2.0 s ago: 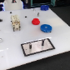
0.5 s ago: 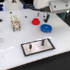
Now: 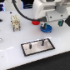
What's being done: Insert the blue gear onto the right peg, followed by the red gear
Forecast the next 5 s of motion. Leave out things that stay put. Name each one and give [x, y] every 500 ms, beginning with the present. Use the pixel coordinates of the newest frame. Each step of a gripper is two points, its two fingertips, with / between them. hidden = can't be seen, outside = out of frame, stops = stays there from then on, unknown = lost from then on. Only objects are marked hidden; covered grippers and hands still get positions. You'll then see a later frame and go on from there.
blue gear: [46, 28] [48, 29] [50, 30] [52, 28] [54, 27] [52, 28] [49, 32] [45, 37] [44, 39] stops
robot gripper: [44, 29]/[60, 26] [41, 32]/[57, 29] [44, 32]/[56, 30] [46, 30]/[59, 27] [46, 29]/[60, 26] [44, 30]/[59, 27] [40, 35]/[56, 32] [37, 40]/[53, 37] [36, 42]/[52, 39] stops

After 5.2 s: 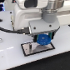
blue gear: [44, 40] [43, 43] [43, 44] stops
robot gripper: [36, 42]/[52, 39] [36, 45]/[51, 42] [36, 46]/[51, 44] [35, 41]/[53, 38] [35, 36]/[56, 33] [33, 29]/[52, 26] [30, 23]/[48, 20] [28, 22]/[46, 20] [28, 23]/[45, 21] [28, 25]/[44, 22] [29, 24]/[44, 22]

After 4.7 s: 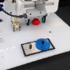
red gear: [36, 22] [37, 21] [38, 20] [39, 19] [43, 17] [47, 15] [50, 21] [53, 27] [51, 33] [49, 38] [48, 39]
robot gripper: [28, 25]/[44, 23] [30, 24]/[44, 22] [32, 23]/[43, 21] [35, 21]/[43, 20] [38, 20]/[48, 18] [41, 18]/[52, 16] [44, 25]/[56, 22] [47, 31]/[60, 28] [45, 37]/[58, 35] [43, 42]/[55, 39] [42, 43]/[54, 40]

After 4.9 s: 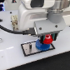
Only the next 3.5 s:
red gear: [48, 39] [47, 39] [47, 39] [47, 39] [46, 39] [45, 39] [44, 40] [44, 43]
robot gripper: [42, 43]/[54, 40] [42, 43]/[53, 40] [41, 43]/[53, 40] [41, 43]/[53, 40] [40, 43]/[52, 41] [39, 43]/[51, 40] [38, 44]/[50, 41] [38, 46]/[50, 44]

